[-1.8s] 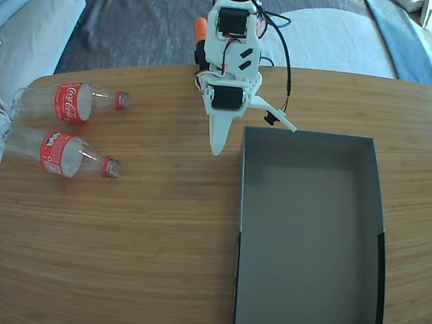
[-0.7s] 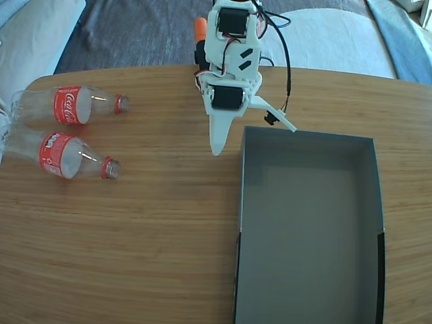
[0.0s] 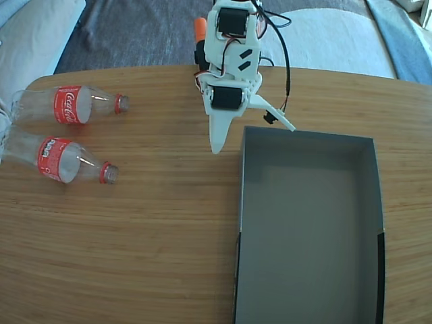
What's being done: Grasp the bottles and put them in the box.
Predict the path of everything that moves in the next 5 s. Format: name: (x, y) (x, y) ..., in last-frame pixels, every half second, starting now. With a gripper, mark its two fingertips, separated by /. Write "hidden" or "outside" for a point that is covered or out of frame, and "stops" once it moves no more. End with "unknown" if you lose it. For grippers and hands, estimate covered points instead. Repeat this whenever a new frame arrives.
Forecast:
gripper: (216, 150)/(216, 151) (215, 145)/(215, 146) (206, 146)/(207, 147) (128, 125)/(126, 126) (131, 121)/(129, 123) (123, 131)/(122, 134) (101, 120)/(100, 123) (106, 127)/(91, 155) (112, 132)/(93, 164) (112, 141)/(94, 174) (112, 147)/(98, 180)

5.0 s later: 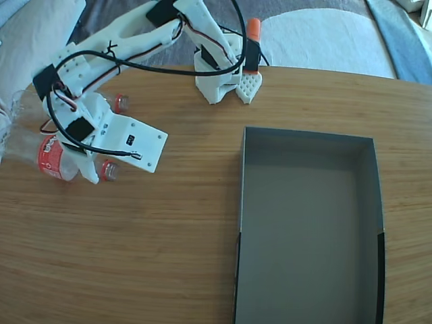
clear Coca-Cola bottle: (57, 155) (58, 154) (57, 156) (56, 158) (56, 158) (56, 157) (57, 155) (57, 151) (57, 144) (58, 140) (57, 144)
clear Coca-Cola bottle: (67, 105) (68, 101) (68, 98) (67, 103) (67, 104) (67, 101) (67, 102) (68, 100) (75, 86) (87, 74) (88, 73)
gripper: (112, 147)/(98, 180) (109, 147)/(97, 180) (102, 151)/(87, 191) (108, 158)/(94, 197) (107, 158)/(89, 196) (104, 159)/(83, 195) (104, 159)/(82, 194) (104, 159)/(88, 186) (105, 160)/(97, 174) stops

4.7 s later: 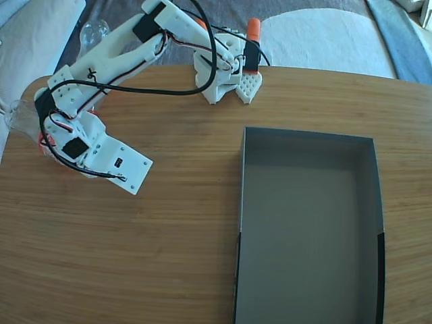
clear Coca-Cola bottle: (58, 140) (56, 147) (55, 154) (46, 168) (34, 185) (23, 204) (49, 246) (68, 262) (103, 280) (155, 283) (206, 287)
clear Coca-Cola bottle: (92, 72) (84, 74) (76, 77) (73, 78) stops
gripper: (106, 161)/(98, 173) (104, 164)/(97, 176) (106, 168)/(100, 181) (109, 174)/(104, 187) (99, 183)/(95, 198) (104, 207)/(103, 224) (147, 231)/(152, 248) (162, 236)/(169, 251) (193, 244)/(204, 257) (248, 247)/(262, 257) (265, 217)/(281, 226)

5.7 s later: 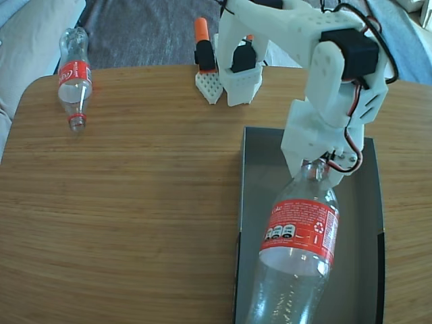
clear Coca-Cola bottle: (296, 255) (292, 247) (290, 242) (292, 232) (296, 232) (292, 235) (287, 233) (285, 232) (286, 235) (283, 236) (289, 237)
gripper: (299, 183)/(315, 187) (293, 170)/(308, 173) (288, 167)/(302, 170) (282, 147)/(296, 149) (290, 157)/(305, 159) (281, 156)/(295, 157) (284, 165)/(298, 167) (279, 159)/(292, 160) (276, 157)/(288, 158) (278, 162)/(291, 163) (276, 156)/(299, 162)

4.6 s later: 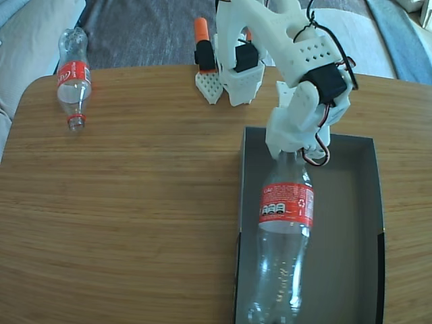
clear Coca-Cola bottle: (281, 236) (292, 238) stops
gripper: (277, 159)/(291, 161) (278, 159)/(301, 164) (284, 183)/(307, 191) (213, 193)/(226, 211) (117, 168)/(105, 184) (80, 120)/(60, 125) (91, 102)/(72, 105) (97, 93)/(64, 99) (99, 89)/(64, 97) (94, 106)/(60, 118) (90, 109)/(57, 121)

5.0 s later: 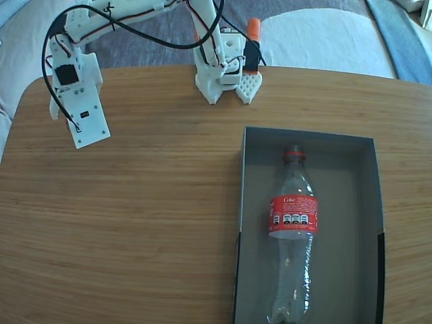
clear Coca-Cola bottle: (74, 78) (74, 78) (74, 78) (74, 78) (74, 78) (74, 78) (74, 76) (50, 83) (13, 133) (27, 220) (176, 270)
gripper: (90, 109)/(57, 120) (94, 112)/(61, 122) (94, 109)/(61, 118) (97, 111)/(65, 120) (100, 113)/(68, 122) (105, 114)/(74, 123) (105, 115)/(93, 118) (95, 117)/(82, 122) (74, 143)/(65, 154) (100, 190)/(103, 207) (208, 216)/(224, 229)

